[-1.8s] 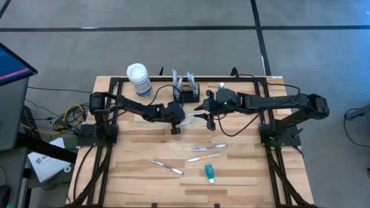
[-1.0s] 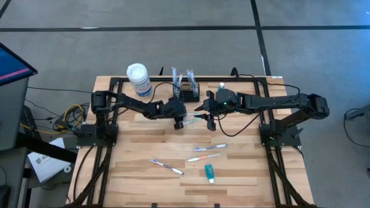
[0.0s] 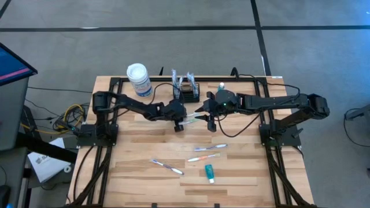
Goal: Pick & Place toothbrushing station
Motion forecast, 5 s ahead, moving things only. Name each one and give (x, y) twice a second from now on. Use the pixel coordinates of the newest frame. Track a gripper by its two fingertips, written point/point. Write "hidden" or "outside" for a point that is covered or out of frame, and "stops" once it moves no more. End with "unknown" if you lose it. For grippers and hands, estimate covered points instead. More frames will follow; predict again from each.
wrapped pink and white toothbrush: (190, 116) (189, 108) (187, 100) (183, 96) (177, 97) (178, 101) (183, 102) (184, 103) (183, 102) (186, 97) (193, 89)
robot's left gripper: (185, 116)/(185, 116) (188, 109)/(188, 109) (188, 101)/(188, 101) (185, 95)/(185, 95) (176, 96)/(176, 96) (178, 101)/(178, 102) (183, 102)/(183, 103) (185, 103)/(185, 104) (185, 102)/(185, 104) (184, 100)/(185, 103) (184, 104)/(185, 107)
robot's right gripper: (195, 117)/(195, 112) (195, 117)/(195, 112) (195, 117)/(195, 112) (190, 110)/(191, 105) (188, 101)/(189, 96) (187, 101)/(188, 95) (187, 102)/(188, 97) (188, 101)/(188, 99) (188, 100)/(188, 100) (191, 94)/(191, 94) (195, 85)/(195, 85)

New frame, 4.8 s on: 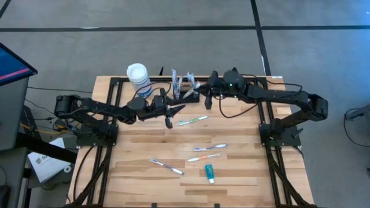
wrapped pink and white toothbrush: (191, 91) (195, 86) (199, 81) (198, 81) (197, 82) (197, 83) (196, 84) stops
robot's right gripper: (194, 89)/(194, 89) (197, 83)/(197, 83) (201, 77)/(201, 77) (199, 79)/(200, 79) (199, 76)/(199, 75) (198, 77)/(198, 77) (196, 82)/(196, 82) (195, 85)/(195, 85) (195, 85)/(196, 84) stops

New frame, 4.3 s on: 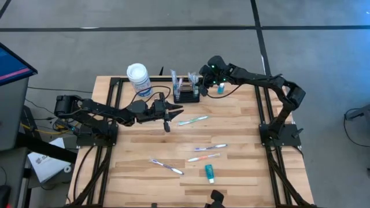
robot's right gripper: (195, 85)/(196, 83) (195, 85)/(196, 83) (198, 84)/(200, 80) (203, 84)/(206, 80) (214, 86)/(217, 83) (218, 84)/(221, 80) (220, 85)/(223, 81) (219, 89)/(221, 85) (219, 87)/(221, 83) (219, 88)/(221, 84) (220, 91)/(222, 88)

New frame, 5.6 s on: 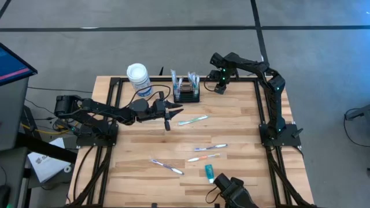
teal toothpaste tube: hidden hidden hidden hidden hidden (195, 88) (191, 87) (186, 87) (184, 88) stops
robot's right gripper: (220, 91)/(221, 88) (220, 92)/(221, 90) (219, 91)/(219, 89) (212, 88)/(213, 86) (206, 91)/(206, 89) (199, 90)/(199, 88) (195, 88)/(195, 86) (190, 88)/(191, 86) (188, 89)/(188, 87) stops

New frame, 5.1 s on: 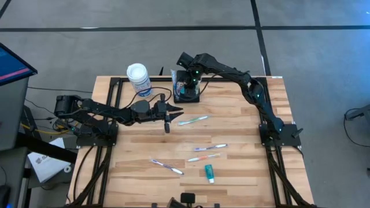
robot's right gripper: (186, 90)/(186, 88) (186, 92)/(186, 90) (186, 94)/(186, 92) stops

